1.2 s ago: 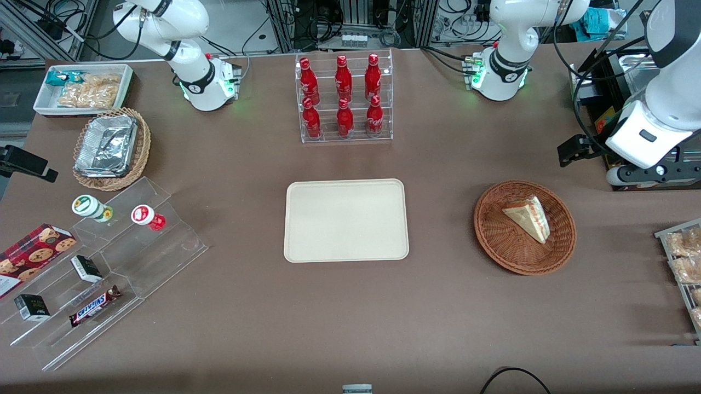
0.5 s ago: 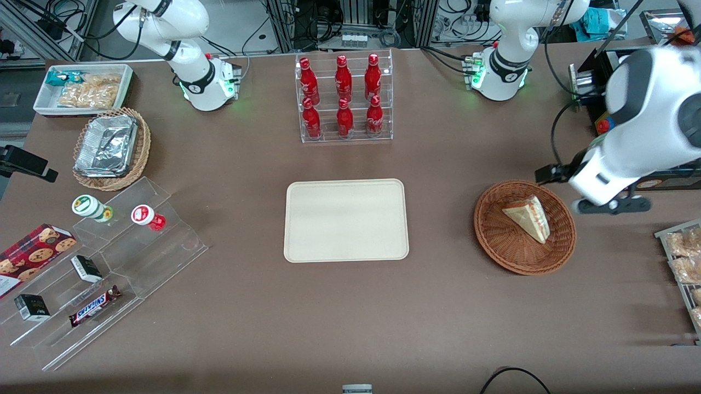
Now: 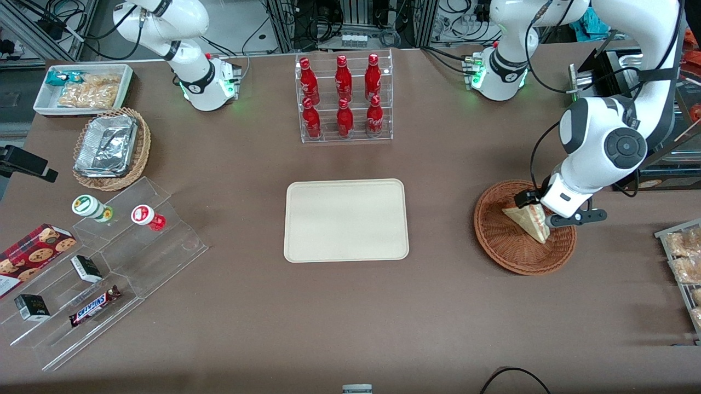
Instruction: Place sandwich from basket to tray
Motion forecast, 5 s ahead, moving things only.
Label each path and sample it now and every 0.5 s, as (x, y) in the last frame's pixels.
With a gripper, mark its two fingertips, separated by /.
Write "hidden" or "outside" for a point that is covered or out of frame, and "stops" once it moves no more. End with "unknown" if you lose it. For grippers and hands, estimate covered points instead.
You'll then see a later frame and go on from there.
wrapped triangular sandwich: (528, 218) (528, 218) (528, 218) (527, 217) (495, 220) (432, 226) (375, 224) (355, 226) stops
gripper: (521, 205)/(552, 201) (528, 217)/(547, 195) (527, 221)/(541, 197) (523, 219)/(528, 207) (510, 207)/(514, 204) (435, 208)/(440, 207) (372, 205)/(377, 204) (351, 211)/(355, 210) (336, 219)/(353, 214) (360, 214)/(389, 202) (409, 214)/(440, 203)

